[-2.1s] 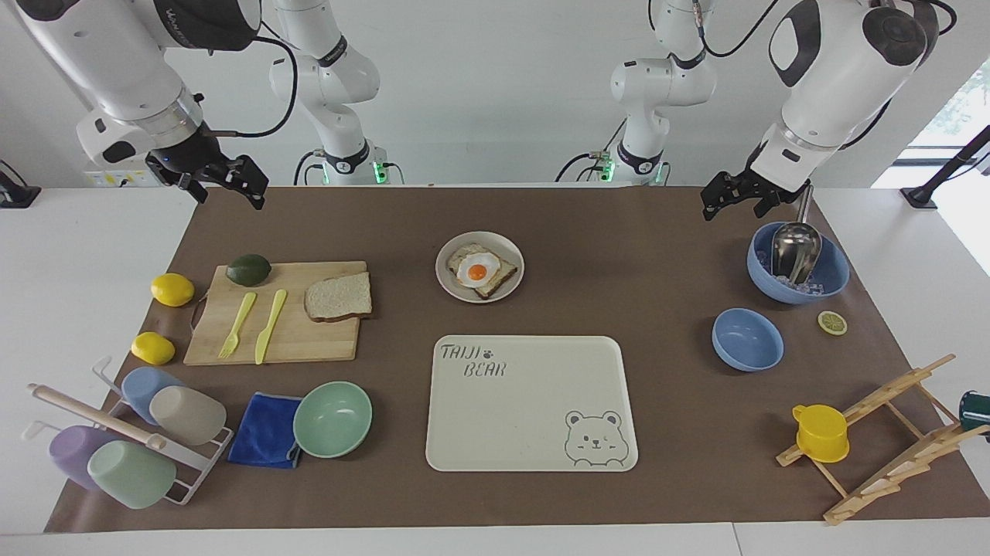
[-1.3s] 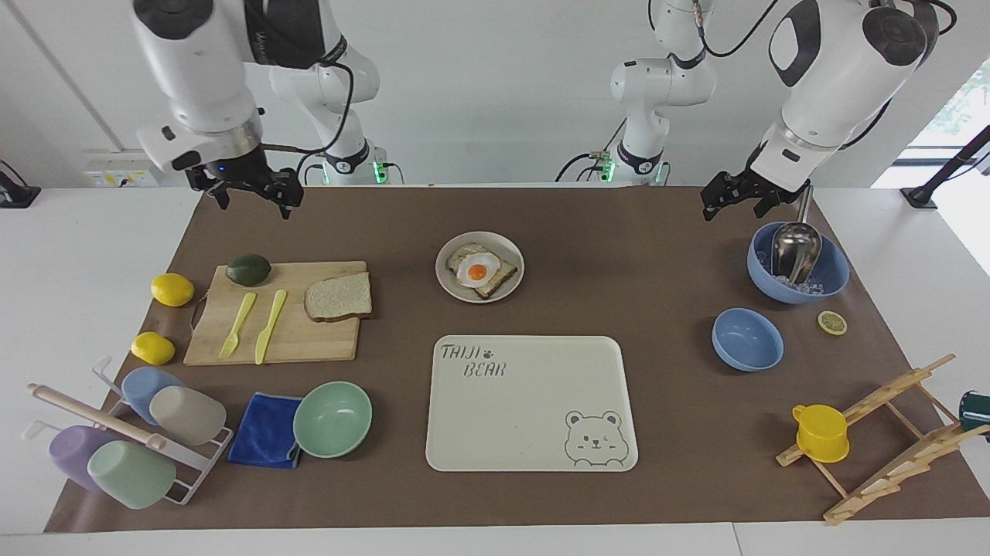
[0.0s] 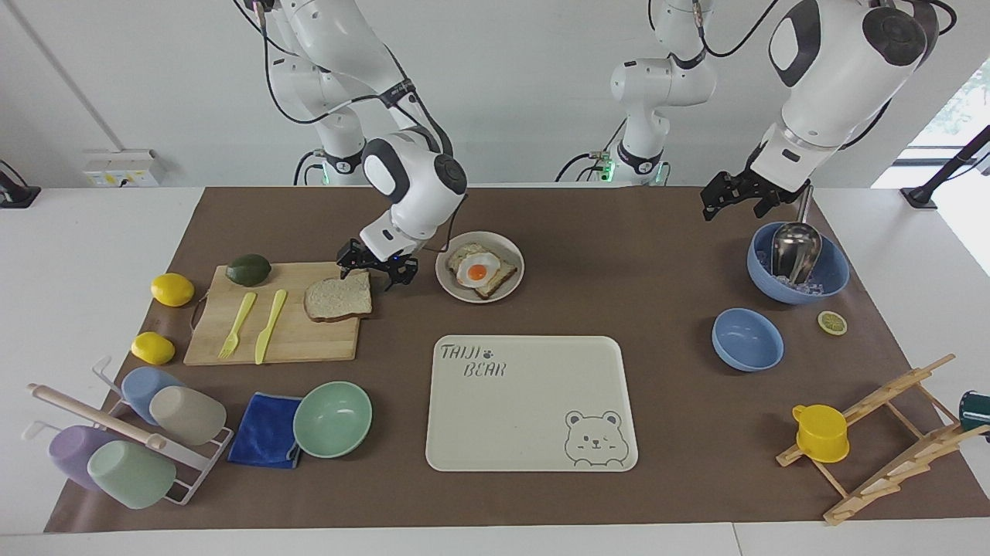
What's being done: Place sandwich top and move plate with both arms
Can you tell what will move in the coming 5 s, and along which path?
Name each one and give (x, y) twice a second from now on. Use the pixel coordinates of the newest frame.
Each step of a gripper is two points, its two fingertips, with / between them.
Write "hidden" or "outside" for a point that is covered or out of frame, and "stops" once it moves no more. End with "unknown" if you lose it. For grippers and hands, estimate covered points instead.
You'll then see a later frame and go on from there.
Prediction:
plain bread slice: (339, 297) (339, 297) (338, 297) (335, 298) (339, 296) (420, 267) (461, 258) (472, 256) (479, 259) stops
robot's left gripper: (711, 216)/(758, 212) (711, 216)/(758, 212) (711, 216)/(758, 212) (711, 216)/(758, 212) (711, 216)/(758, 212) (711, 216)/(758, 212) (710, 214)/(757, 211) (711, 208)/(759, 205) (713, 208)/(761, 205) (712, 212)/(759, 209) (685, 222)/(730, 221)
robot's right gripper: (343, 277)/(383, 288) (349, 280)/(388, 289) (344, 287)/(381, 295) (346, 293)/(365, 297) (352, 290)/(357, 292) (434, 254)/(438, 254) (472, 244)/(476, 244) (488, 247)/(492, 247) (497, 250)/(521, 250) (448, 245)/(496, 247) (286, 214)/(337, 219)

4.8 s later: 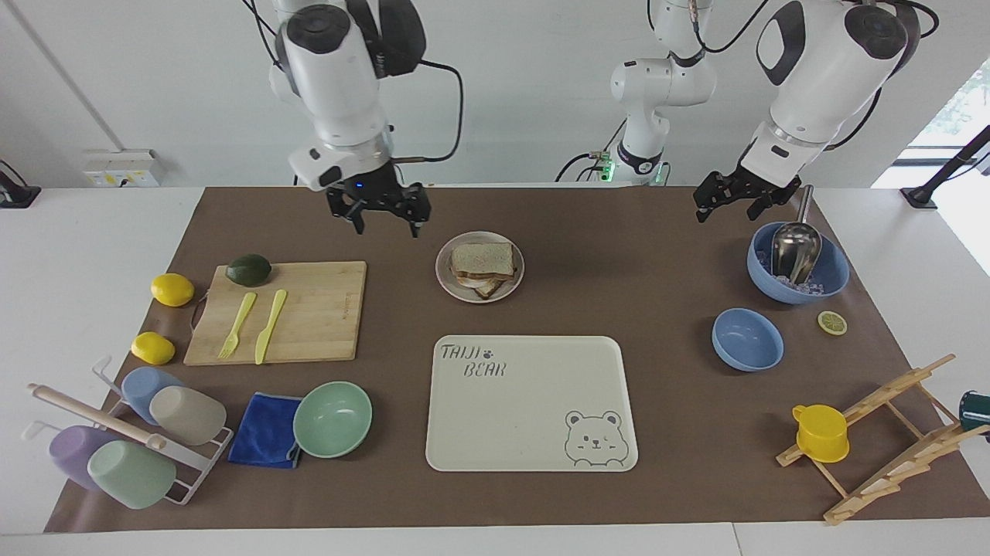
robot's left gripper: (706, 216)/(753, 214) (646, 233)/(685, 237) (560, 250)/(594, 257) (524, 261)/(558, 270) (510, 263)/(543, 274) (504, 265)/(537, 277) (505, 266)/(538, 277) (527, 281)/(559, 289) (532, 287)/(557, 291) (518, 279)/(541, 282) (514, 277)/(533, 279)
robot's right gripper: (364, 231)/(415, 234) (242, 213)/(292, 220) (191, 210)/(241, 216) (179, 206)/(229, 211) (203, 211)/(254, 213) stops

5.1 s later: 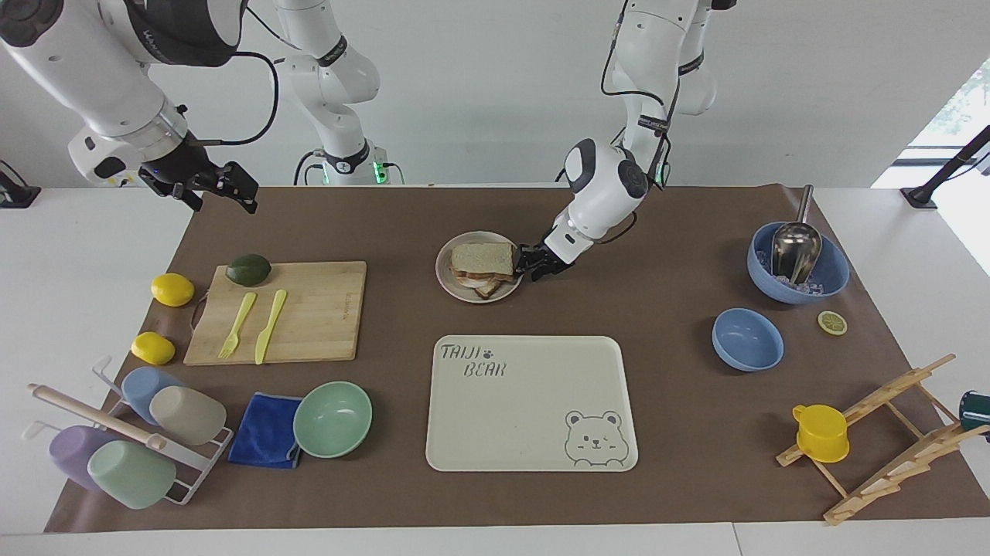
plain bread slice: (483, 261) (481, 261) (477, 274) (481, 275) (507, 302) (539, 360) (546, 399) stops
round beige plate: (480, 267) (478, 270) (478, 277) (482, 277) (509, 304) (542, 362) (549, 402) stops
toast with fried egg: (481, 270) (480, 275) (480, 286) (484, 286) (512, 315) (547, 374) (554, 412) stops
robot's left gripper: (515, 276)/(532, 279) (517, 276)/(523, 277) (519, 277)/(520, 277) (523, 275)/(525, 275) (580, 293)/(582, 293) (595, 355)/(597, 355) (597, 385)/(598, 384) (601, 389)/(626, 382) (669, 358)/(706, 346) (705, 321)/(747, 308) (723, 246)/(769, 237)

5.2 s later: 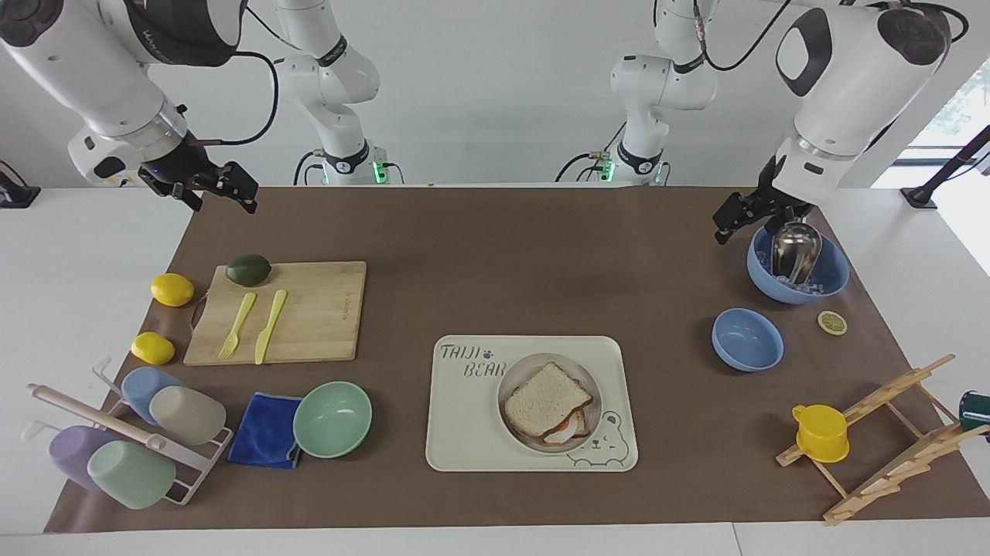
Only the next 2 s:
robot's left gripper: (724, 221)/(771, 213) (710, 193)/(757, 189) (706, 213)/(754, 210) (712, 207)/(761, 205) (710, 204)/(760, 202)

